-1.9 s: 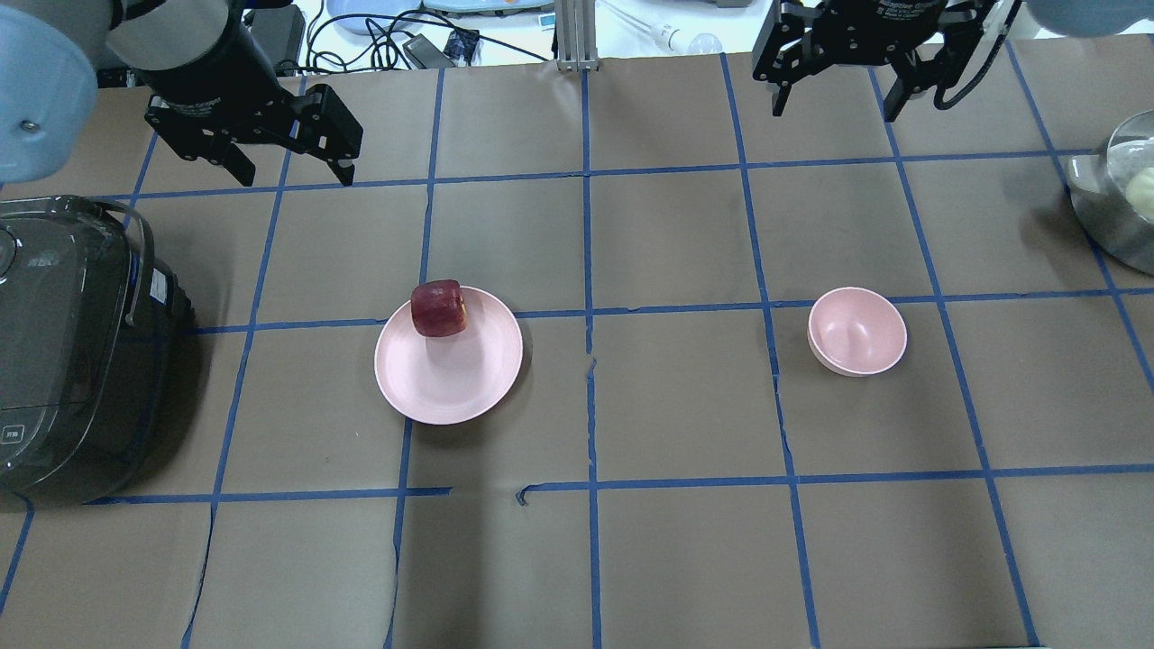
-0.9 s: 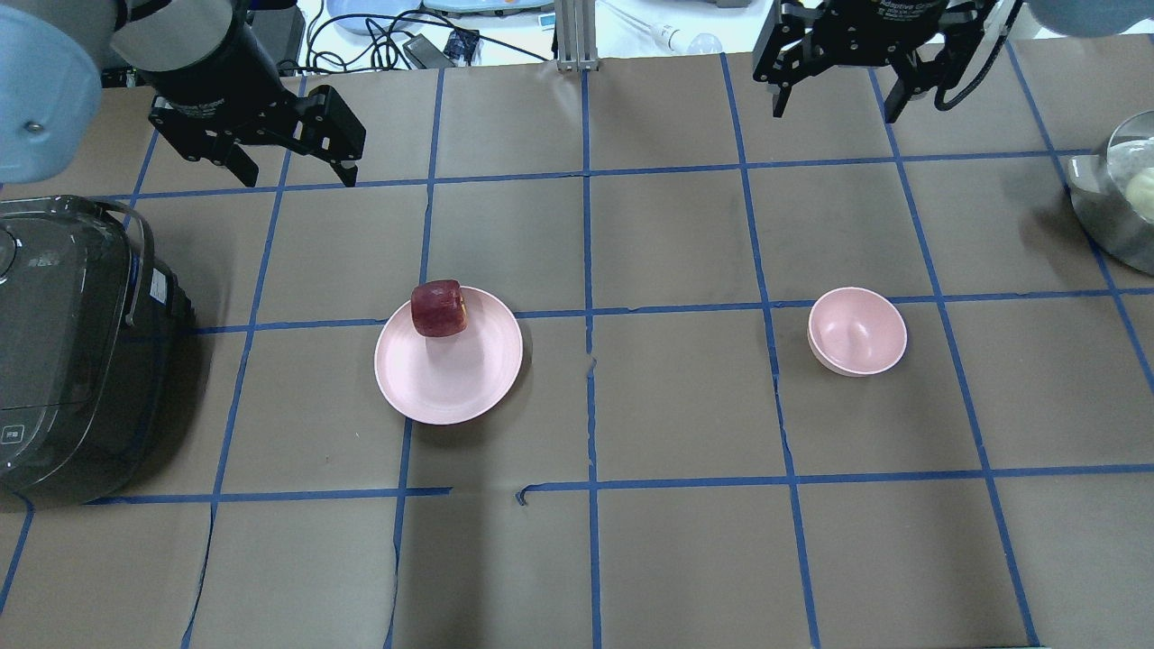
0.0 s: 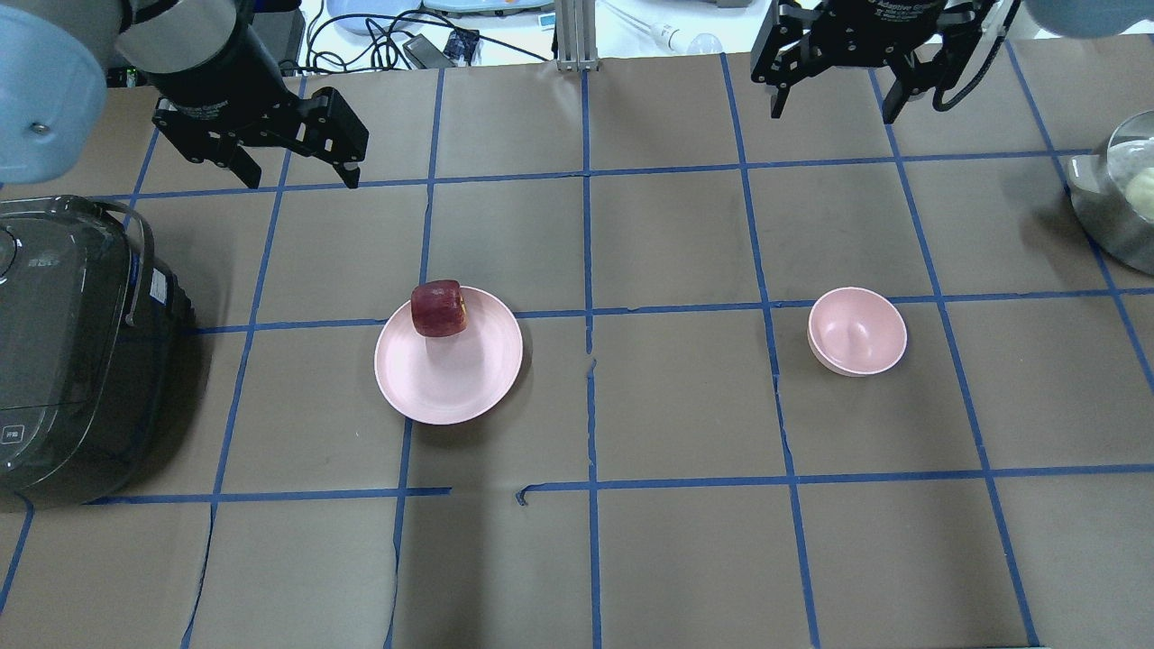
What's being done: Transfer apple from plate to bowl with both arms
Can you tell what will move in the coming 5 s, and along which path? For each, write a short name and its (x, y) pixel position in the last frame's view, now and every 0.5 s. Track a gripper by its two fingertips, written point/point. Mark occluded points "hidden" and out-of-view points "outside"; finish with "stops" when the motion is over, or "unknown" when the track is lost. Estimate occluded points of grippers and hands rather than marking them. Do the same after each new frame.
red apple: (438, 308) (438, 308) (438, 308) (438, 308) (438, 308) (438, 308) (438, 308) (437, 296) (436, 284) (433, 273) (450, 264)
small pink bowl: (856, 332) (856, 332) (856, 332) (856, 332) (856, 332) (856, 332) (856, 332) (853, 327) (850, 322) (842, 311) (762, 290)
robot's left gripper: (261, 183)/(352, 181) (264, 184)/(354, 182) (264, 185)/(355, 183) (294, 213)/(377, 211) (353, 275)/(424, 268) (398, 305)/(464, 294) (409, 306)/(472, 296) (416, 318)/(473, 310) (420, 306)/(467, 301) (416, 280)/(466, 275) (428, 270)/(481, 263)
robot's right gripper: (779, 110)/(881, 116) (779, 111)/(881, 116) (779, 113)/(881, 119) (778, 115)/(880, 121) (799, 135)/(895, 138) (851, 165)/(930, 165) (848, 258)/(916, 257) (859, 311)/(909, 310) (872, 324)/(905, 324) (884, 316)/(889, 316) (808, 289)/(812, 290)

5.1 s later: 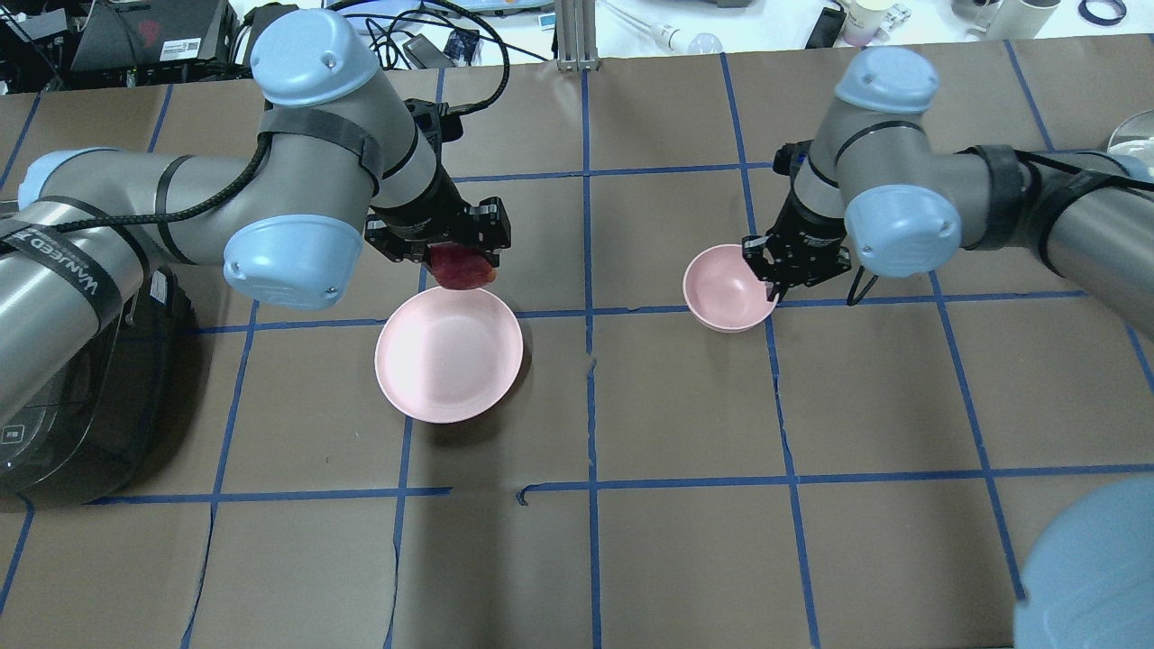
red apple: (460, 261) (479, 280) (501, 288) (537, 280) (608, 270) (655, 282) (669, 299) (678, 317) stops
small pink bowl: (730, 288) (680, 307) (680, 317) stops
robot's left gripper: (438, 269)/(492, 261) (457, 288)/(513, 280) (480, 296)/(536, 284) (514, 288)/(567, 270) (589, 280)/(638, 257) (634, 292)/(682, 269) (648, 309)/(696, 288) (645, 314)/(702, 289) (631, 302)/(695, 279) (514, 268)/(588, 263) (318, 206)/(405, 200)
robot's right gripper: (776, 294)/(779, 295) (716, 315)/(719, 316) (709, 315)/(737, 318) (735, 249)/(808, 253) (781, 182)/(869, 185) (785, 153)/(879, 159) (778, 136)/(871, 142) stops

